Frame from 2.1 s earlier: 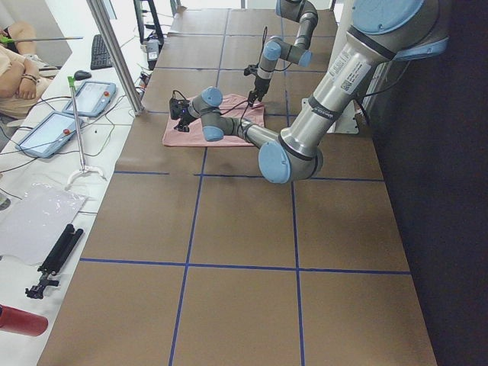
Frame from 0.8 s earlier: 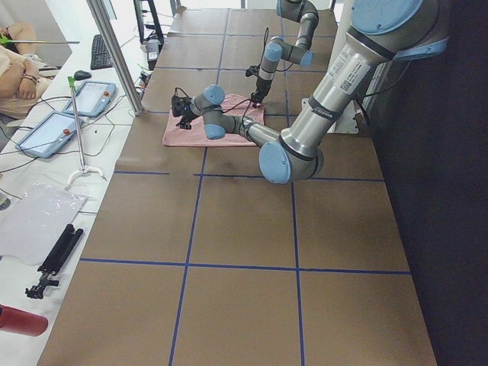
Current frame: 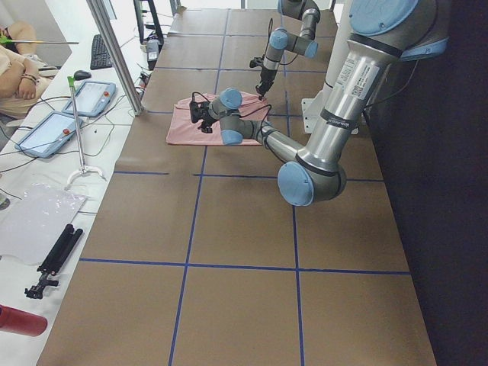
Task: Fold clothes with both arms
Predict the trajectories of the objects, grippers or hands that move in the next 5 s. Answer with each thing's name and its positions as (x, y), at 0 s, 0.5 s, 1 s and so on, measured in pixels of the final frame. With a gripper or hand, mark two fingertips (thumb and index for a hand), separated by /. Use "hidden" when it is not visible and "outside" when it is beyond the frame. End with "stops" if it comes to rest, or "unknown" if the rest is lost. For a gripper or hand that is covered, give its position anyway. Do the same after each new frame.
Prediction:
pink shirt: (219, 120) (220, 119) (221, 119) (221, 119) (221, 119) (221, 119) (221, 119) (221, 119) (227, 117) (232, 115) (236, 114)
robot's left gripper: (198, 128)/(197, 120) (230, 140)/(228, 131) (254, 142)/(251, 133) (266, 144)/(262, 135) (270, 145)/(267, 136) (271, 146)/(268, 138) (271, 147)/(268, 139) (269, 143)/(269, 143) (271, 133)/(270, 133) (278, 114)/(278, 114) (270, 99)/(269, 99)
robot's right gripper: (260, 100)/(261, 100) (264, 100)/(264, 100) (264, 100)/(264, 100) (264, 100)/(265, 100) (264, 100)/(265, 100) (264, 100)/(265, 100) (264, 100)/(265, 100) (265, 100)/(265, 100) (266, 99)/(266, 99) (283, 83)/(283, 82) (266, 72)/(266, 72)

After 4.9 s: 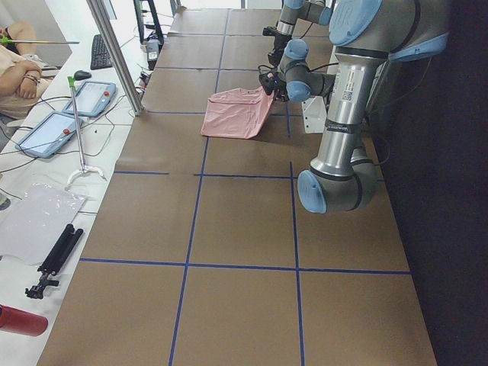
pink shirt: (236, 114) (234, 114) (231, 115) (228, 116) (225, 116) (222, 115) stops
robot's left gripper: (275, 100)/(275, 100) (248, 104)/(248, 103) (225, 113)/(225, 113) (212, 124)/(212, 123) (189, 139)/(189, 132) (191, 139)/(190, 122) (182, 177)/(189, 160) (174, 222)/(189, 203) (205, 227)/(218, 204) (215, 234)/(228, 210) (221, 248)/(233, 224)
robot's right gripper: (273, 74)/(274, 74) (242, 74)/(242, 74) (228, 84)/(228, 84) (220, 89)/(221, 89) (196, 90)/(202, 90) (195, 80)/(207, 80) (202, 56)/(209, 53) (219, 34)/(221, 29) (231, 23)/(231, 19) (241, 20)/(240, 16) (244, 17)/(243, 13)

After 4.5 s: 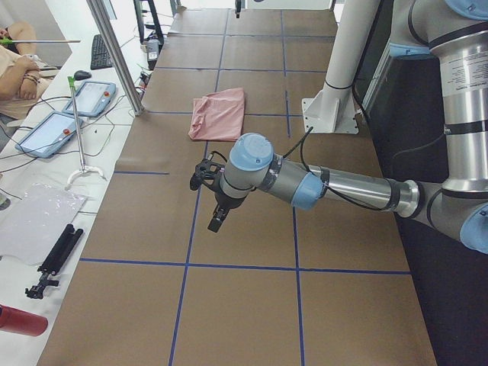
human hand: (19, 95)/(24, 99) (17, 94)/(22, 99) (15, 93)/(20, 98) (14, 93)/(19, 98) (14, 93)/(19, 98) (22, 86)/(26, 90) (35, 72)/(39, 76) (35, 76)/(35, 83) (36, 76)/(36, 82) (36, 73)/(39, 78) (37, 70)/(43, 74)
robot's left gripper: (214, 232)/(227, 208) (221, 248)/(233, 224) (219, 251)/(231, 227) (225, 247)/(235, 223) (228, 250)/(238, 225) (225, 245)/(234, 220) (236, 261)/(244, 235) (238, 259)/(246, 233) (236, 255)/(245, 230) (236, 253)/(245, 228) (239, 252)/(247, 226)
robot's right gripper: (241, 20)/(239, 16) (244, 18)/(243, 14) (248, 11)/(245, 7) (248, 10)/(245, 6) stops

